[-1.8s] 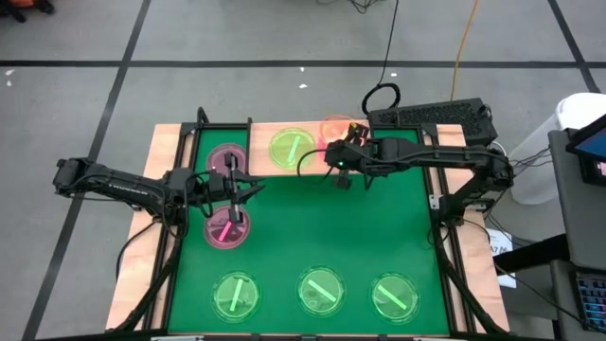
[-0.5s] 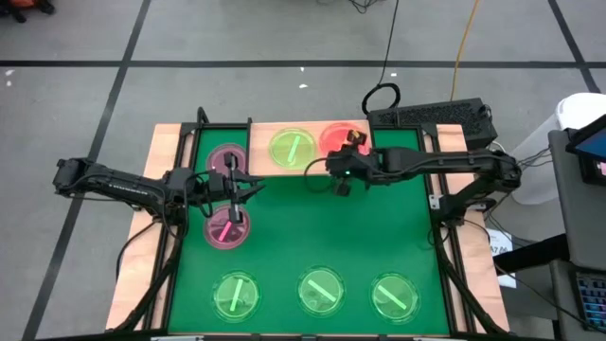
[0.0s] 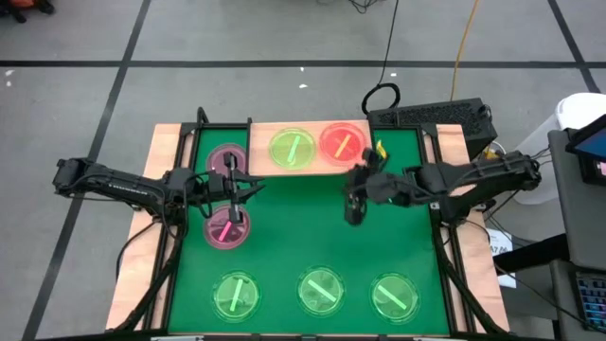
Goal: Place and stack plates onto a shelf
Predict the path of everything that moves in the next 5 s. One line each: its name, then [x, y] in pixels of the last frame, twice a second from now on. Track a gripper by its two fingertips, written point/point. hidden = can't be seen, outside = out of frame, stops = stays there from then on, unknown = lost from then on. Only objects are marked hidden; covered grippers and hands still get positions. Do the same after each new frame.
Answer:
robot's left gripper: [264, 179]/[265, 186] [264, 180]/[265, 186] [266, 181]/[267, 188] [267, 190]/[267, 196] [264, 208]/[264, 214] [262, 213]/[262, 219] [262, 212]/[261, 218] [253, 202]/[254, 207] [239, 187]/[241, 192] [233, 184]/[235, 188] [243, 187]/[245, 192]
robot's right gripper: [332, 187]/[335, 178] [323, 225]/[325, 215] [324, 232]/[326, 223] [324, 233]/[326, 223] [328, 234]/[330, 225] [341, 227]/[342, 219] [341, 226]/[342, 218] [342, 220]/[343, 212] [342, 221]/[344, 212] [331, 222]/[333, 213] [334, 206]/[338, 198]

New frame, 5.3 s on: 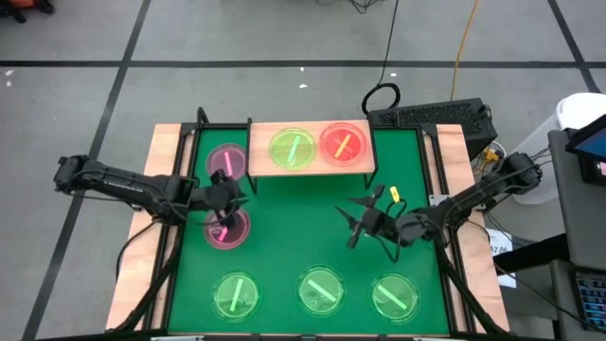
robot's left gripper: [247, 197]/[249, 201] [261, 197]/[262, 202] [264, 194]/[265, 200] [265, 180]/[266, 185] [264, 177]/[265, 182] [247, 184]/[248, 189] [240, 194]/[241, 199] [252, 218]/[253, 223] [240, 248]/[240, 253] [229, 244]/[229, 250] [229, 247]/[229, 247]
robot's right gripper: [334, 205]/[339, 196] [322, 202]/[326, 194] [318, 200]/[322, 191] [313, 190]/[317, 181] [309, 184]/[312, 176] [312, 196]/[315, 188] [316, 204]/[318, 195] [317, 206]/[320, 197] [318, 212]/[320, 203] [318, 213]/[320, 204] [319, 218]/[322, 209]

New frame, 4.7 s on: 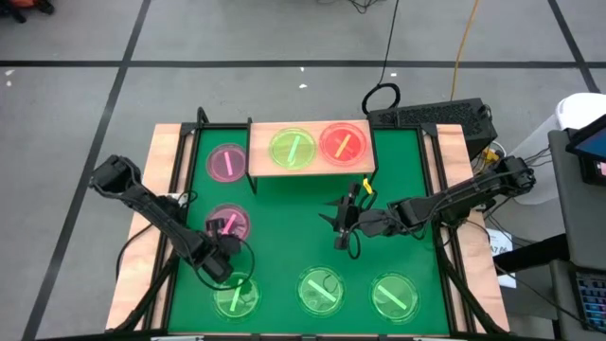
pink translucent plate: [227, 225] [233, 224] [276, 181] [292, 145] stops
robot's left gripper: [228, 245]/[229, 249] [232, 245]/[232, 245] [270, 204]/[270, 204] [283, 165]/[283, 165] [286, 166]/[285, 168] [279, 153]/[277, 163] [269, 177]/[268, 188] [262, 218]/[260, 230] [263, 223]/[261, 234] stops
robot's right gripper: [318, 213]/[320, 204] [327, 226]/[328, 216] [347, 235]/[347, 224] [349, 233]/[349, 222] [349, 233]/[349, 222] [349, 233]/[349, 222] [349, 236]/[349, 225] [340, 249]/[340, 239] [360, 274]/[359, 266] [381, 277]/[382, 269] [383, 276]/[385, 269]

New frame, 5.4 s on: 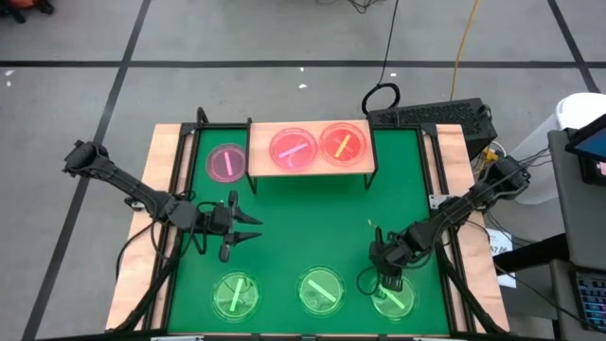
green translucent plate: [392, 296] [377, 279] [356, 223] [351, 147] [347, 146] stops
robot's left gripper: [262, 225]/[261, 235] [262, 224]/[261, 235] [262, 223]/[261, 234] [262, 221]/[261, 232] [262, 221]/[261, 232] [262, 222]/[261, 233] [260, 212]/[261, 222] [238, 192]/[242, 200] [225, 181]/[230, 188] [224, 178]/[228, 184] [228, 181]/[229, 183]
robot's right gripper: [385, 275]/[386, 269] [384, 265]/[384, 265] [373, 205]/[373, 205] [377, 140]/[377, 140] [363, 132]/[363, 132] [365, 130]/[367, 130] [348, 144]/[352, 137] [346, 178]/[347, 167] [346, 183]/[347, 172] stops

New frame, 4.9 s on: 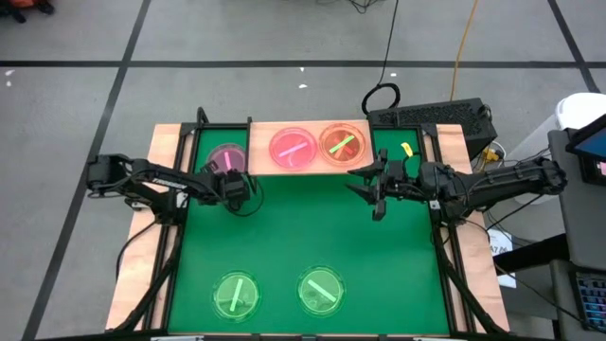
pink translucent plate: [227, 163] [229, 181] [238, 200] [270, 188] [289, 159] [294, 149] stops
robot's left gripper: [227, 180]/[229, 183] [226, 193]/[226, 193] [238, 222]/[238, 222] [266, 211]/[266, 211] [281, 172]/[281, 172] [282, 166]/[281, 170] [277, 154]/[276, 162] [269, 169]/[269, 179] [262, 190]/[261, 199] [246, 189]/[246, 197] [247, 191]/[247, 199]
robot's right gripper: [346, 184]/[347, 173] [346, 184]/[347, 173] [346, 185]/[347, 174] [346, 184]/[347, 173] [346, 184]/[347, 173] [346, 185]/[347, 174] [345, 187]/[346, 176] [345, 197]/[346, 186] [346, 202]/[348, 191] [344, 200]/[346, 190] [343, 215]/[346, 206]

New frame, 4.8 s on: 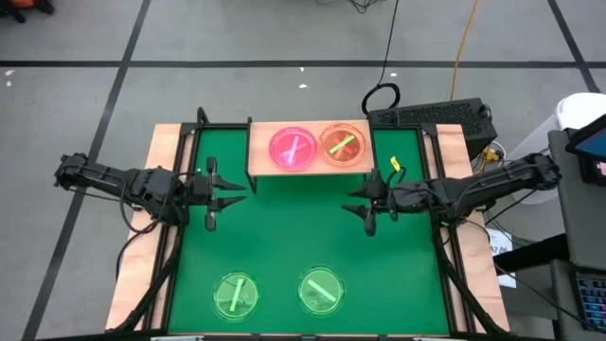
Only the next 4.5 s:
robot's left gripper: [246, 189]/[246, 197] [247, 193]/[247, 201] [246, 198]/[246, 205] stops
robot's right gripper: [341, 206]/[343, 195] [341, 229]/[342, 219] [342, 238]/[343, 228] [339, 248]/[339, 238] [337, 258]/[338, 249] [332, 263]/[333, 253] [335, 270]/[335, 260] [330, 278]/[330, 269] [332, 269]/[334, 260] [332, 272]/[334, 263]

